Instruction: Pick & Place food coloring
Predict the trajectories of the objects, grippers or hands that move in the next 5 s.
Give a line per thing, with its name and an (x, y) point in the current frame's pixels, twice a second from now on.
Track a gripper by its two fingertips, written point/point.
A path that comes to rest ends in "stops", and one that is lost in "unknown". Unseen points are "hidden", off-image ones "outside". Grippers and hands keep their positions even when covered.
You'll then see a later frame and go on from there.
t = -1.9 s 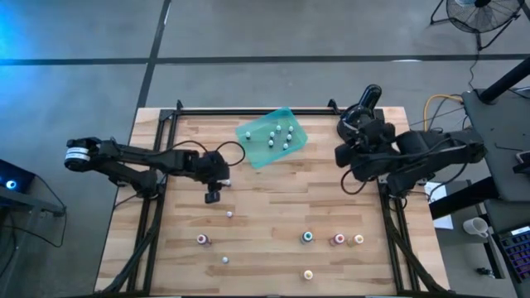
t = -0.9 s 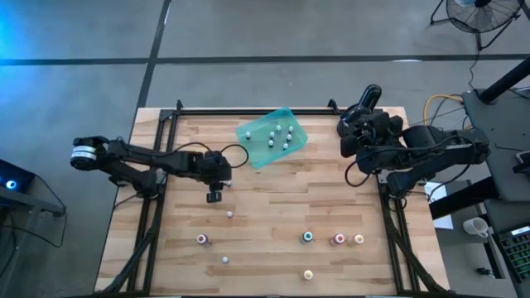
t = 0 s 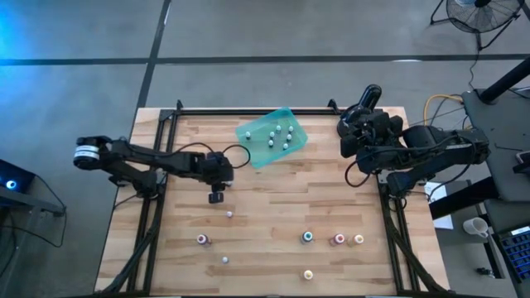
small white-capped food coloring bottle: (227, 183) (227, 183) (227, 183) (228, 182) hidden hidden hidden hidden hidden (260, 130) (260, 130)
robot's left gripper: (229, 179)/(229, 184) (231, 179)/(231, 183) (229, 180)/(229, 183) (230, 179)/(230, 180) (246, 135)/(246, 136) (262, 130)/(262, 131) (262, 124)/(262, 125) (260, 125)/(261, 126) (259, 125)/(261, 128) (252, 131)/(252, 137) (222, 166)/(221, 172)
robot's right gripper: (349, 125)/(357, 122) (349, 125)/(357, 122) (349, 125)/(357, 122) (350, 124)/(357, 121) (352, 123)/(359, 120) (352, 124)/(358, 121) (352, 122)/(359, 120) (354, 118)/(361, 116) (355, 118)/(361, 116) (355, 117)/(361, 114) (357, 114)/(363, 111)

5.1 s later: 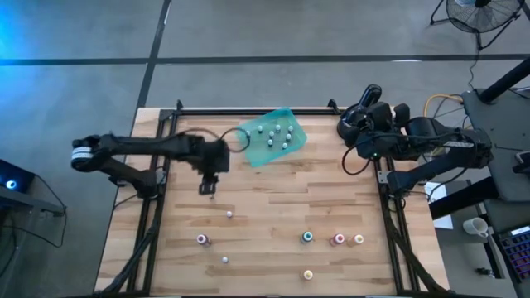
robot's left gripper: (219, 171)/(218, 178) (209, 186)/(208, 193) (211, 189)/(210, 195) (210, 190)/(209, 197) (211, 190)/(210, 195) (211, 191)/(210, 195) (212, 190)/(212, 192) (229, 146)/(230, 147) (258, 135)/(258, 136) (259, 140)/(260, 141) (257, 141)/(258, 143)

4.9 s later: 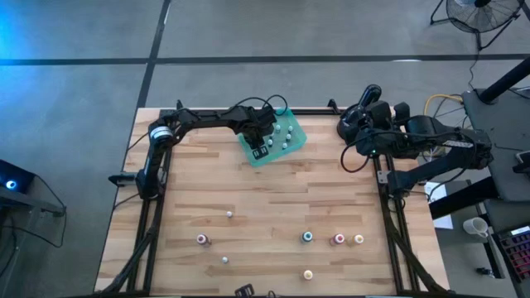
robot's left gripper: (257, 141)/(258, 142) (258, 135)/(260, 140) (247, 151)/(246, 157) (233, 199)/(231, 205) (230, 207)/(228, 214) (229, 209)/(228, 216) (231, 211)/(229, 218) (231, 212)/(230, 214) (231, 200)/(231, 201) (247, 142)/(247, 143) (249, 139)/(250, 141)

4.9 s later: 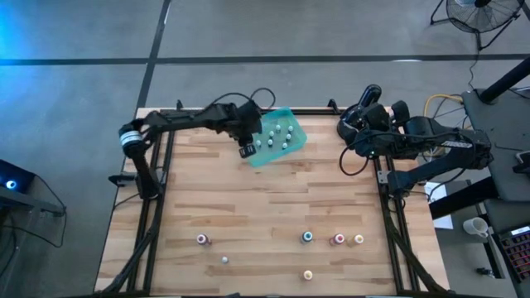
robot's left gripper: (249, 136)/(250, 138) (251, 141)/(251, 142) (250, 140)/(251, 142) (249, 136)/(250, 141) (235, 164)/(234, 170) (225, 227)/(222, 232) (218, 228)/(216, 234) (204, 236)/(204, 243) stops

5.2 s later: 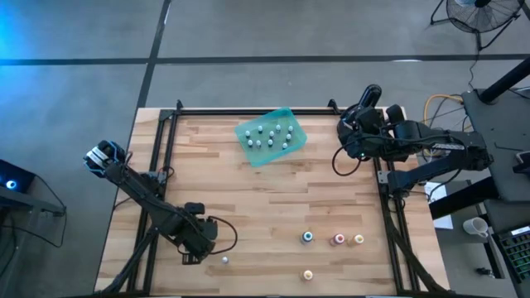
large purple food coloring bottle: hidden hidden (226, 180) (242, 142) hidden hidden hidden hidden (258, 150) stops
robot's left gripper: (202, 234)/(201, 241) (200, 222)/(200, 227) (218, 173)/(220, 177) (248, 133)/(250, 137) (252, 140)/(253, 144) (253, 144)/(254, 147) (254, 144)/(255, 148) (255, 141)/(257, 148) (252, 129)/(255, 137) (244, 130)/(248, 137) (236, 143)/(238, 148)
robot's right gripper: (356, 117)/(360, 114) (356, 117)/(360, 114) (356, 117)/(360, 114) (355, 118)/(360, 116) (355, 118)/(359, 116) (359, 114)/(363, 112) (360, 112)/(364, 111) (359, 112)/(364, 111) (359, 115)/(363, 114) (370, 124)/(373, 122) (384, 126)/(386, 126)

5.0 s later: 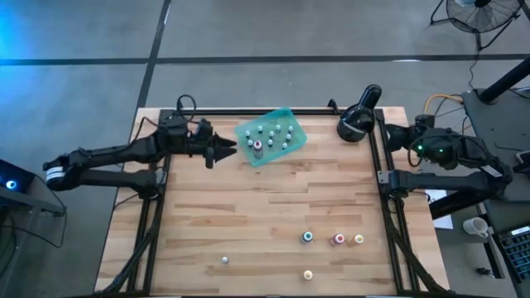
robot's left gripper: (236, 143)/(238, 148) (233, 149)/(233, 154) (231, 162)/(230, 167) (227, 176)/(225, 180) (229, 164)/(225, 167) (224, 133)/(218, 136) (207, 184)/(206, 191) (206, 233)/(202, 242) (226, 248)/(222, 257) (227, 258)/(223, 267) (227, 255)/(224, 263)
robot's right gripper: (384, 126)/(386, 126) (370, 137)/(371, 135) (360, 145)/(361, 144) (347, 148)/(348, 147) (347, 145)/(347, 144) (356, 134)/(356, 133) (338, 137)/(339, 136) (334, 136)/(335, 135) stops

